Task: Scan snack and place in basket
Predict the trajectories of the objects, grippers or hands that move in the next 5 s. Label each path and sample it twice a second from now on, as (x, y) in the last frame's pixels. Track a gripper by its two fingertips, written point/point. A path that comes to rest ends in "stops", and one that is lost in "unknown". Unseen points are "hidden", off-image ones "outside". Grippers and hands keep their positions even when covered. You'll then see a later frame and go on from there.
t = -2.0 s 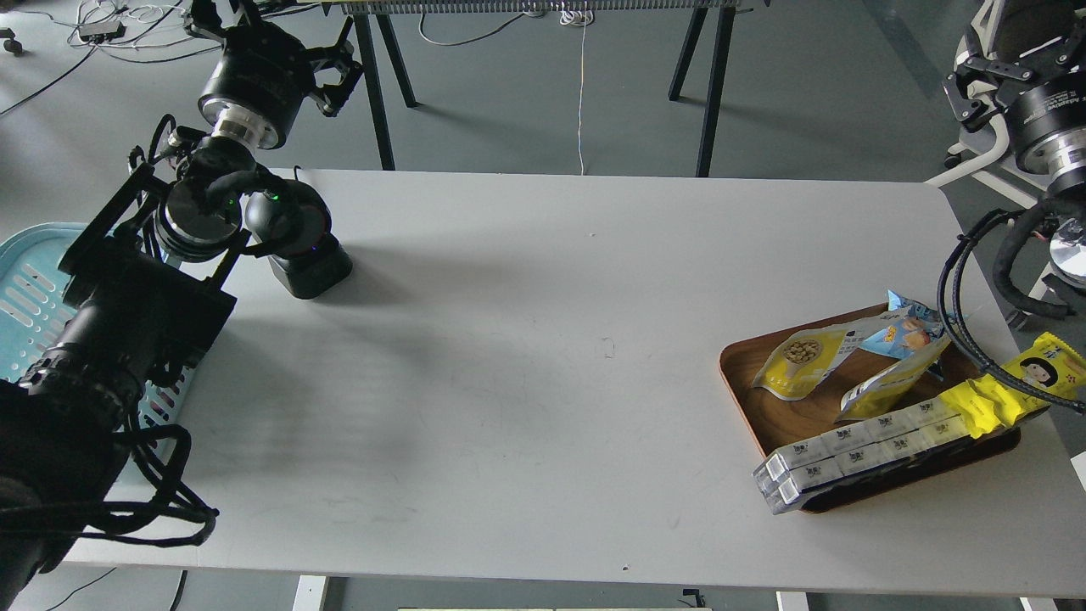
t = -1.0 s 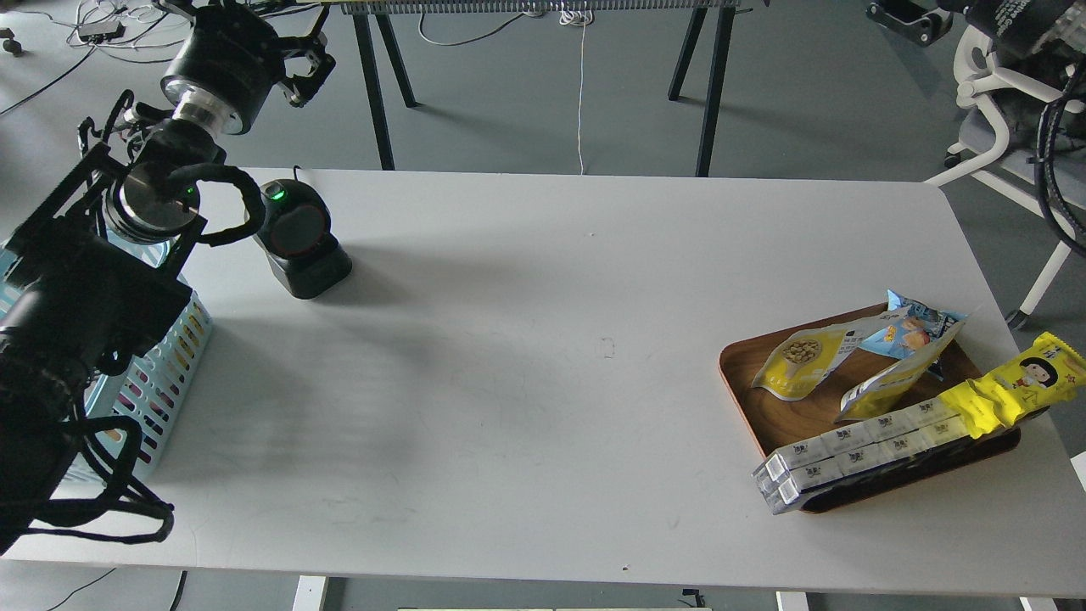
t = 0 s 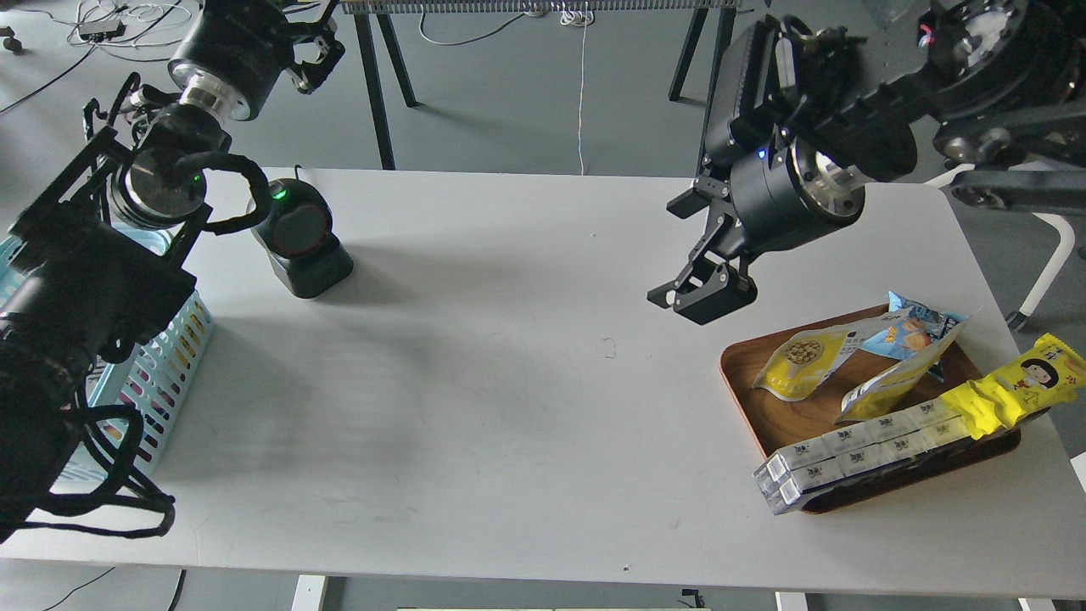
yellow and white snack pouch: (809, 358) (809, 358) (809, 358) (804, 353) (775, 316) (622, 280) (520, 332) (497, 364) (494, 368) (509, 375) (514, 378)
robot's left gripper: outside/(344, 14) outside/(350, 20) outside/(353, 22) outside/(346, 38) outside/(342, 36) outside/(350, 32) stops
robot's right gripper: (660, 301)/(678, 221) (765, 395)/(748, 318) (841, 353)/(835, 313) (820, 330)/(820, 330) (806, 295)/(806, 295) (641, 231)/(641, 231) (534, 304)/(534, 304) (506, 338)/(506, 338) (508, 340)/(508, 340) (508, 343)/(508, 336) (500, 352)/(503, 300)

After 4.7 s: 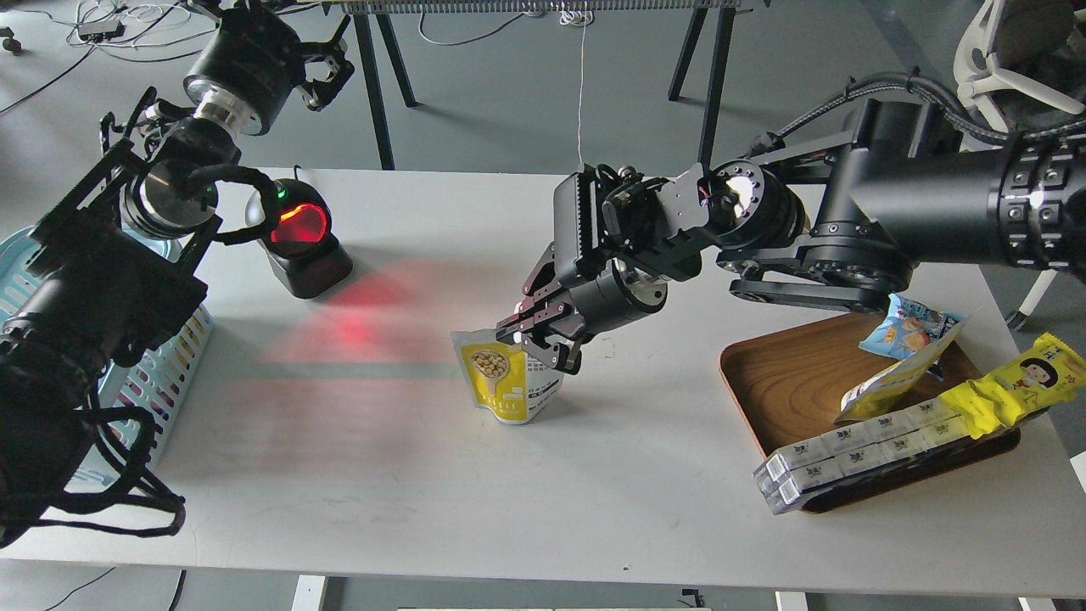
yellow and white snack pouch: (512, 377) (514, 379) (516, 381) (518, 382) (518, 382) (518, 382) (518, 382) (518, 382) (518, 382) (509, 369) (497, 353)
robot's left gripper: outside/(353, 34) outside/(349, 33) outside outside (609, 90)/(554, 75) (610, 296)/(579, 224) (561, 388)/(542, 318) (526, 389)/(513, 339) (508, 366)/(503, 348) (510, 355)/(510, 354) (476, 317)/(476, 317)
robot's right gripper: (508, 346)/(508, 333) (504, 326)/(513, 269) (576, 139)/(619, 87) outside/(852, 4) outside (1042, 14)/(948, 66) outside/(891, 55) (979, 12)/(889, 68) (974, 7)/(883, 64) outside/(908, 56) outside/(917, 57)

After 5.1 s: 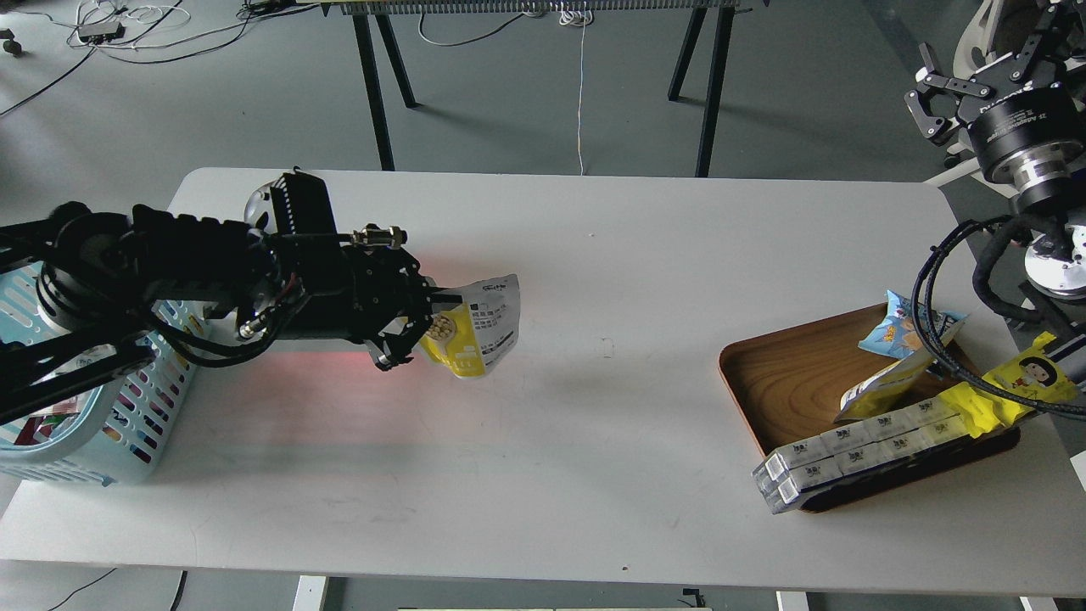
yellow and white snack pouch: (468, 326) (402, 285) (385, 278) (385, 277) (383, 281) (381, 286) (400, 285) (407, 273) (394, 246) (390, 254) (287, 217)
robot's left gripper: (445, 297)/(445, 297) (378, 257)/(378, 257) (363, 252)/(363, 252) (362, 246)/(362, 246) (365, 244)/(365, 244) (355, 254)/(355, 254) (378, 264)/(378, 264) (385, 238)/(385, 238) (372, 212)/(372, 212) (366, 243)/(366, 243) (276, 202)/(276, 202)
robot's right gripper: outside/(924, 55) outside/(926, 51) outside/(943, 46) outside/(951, 46) outside/(958, 44) outside/(959, 44) outside/(968, 43) outside/(973, 39) outside/(972, 39) outside/(982, 36) outside/(999, 32)

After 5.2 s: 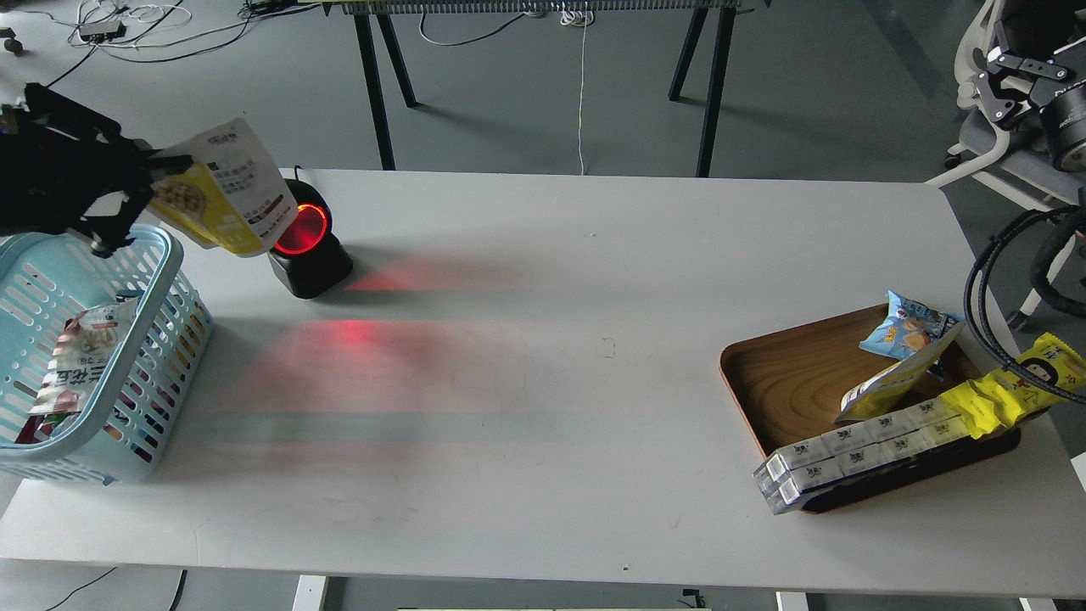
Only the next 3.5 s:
yellow and white snack pouch: (221, 188) (38, 236) (9, 315) (27, 380) (27, 380) hidden hidden hidden
robot's left gripper: (180, 160)/(180, 160) outside outside outside outside outside outside (289, 2)/(354, 64)
robot's right gripper: outside/(999, 34) outside/(1009, 34) outside/(1002, 38) outside/(1007, 36) outside/(1018, 11) outside/(1033, 9) outside/(973, 25) outside/(963, 28)

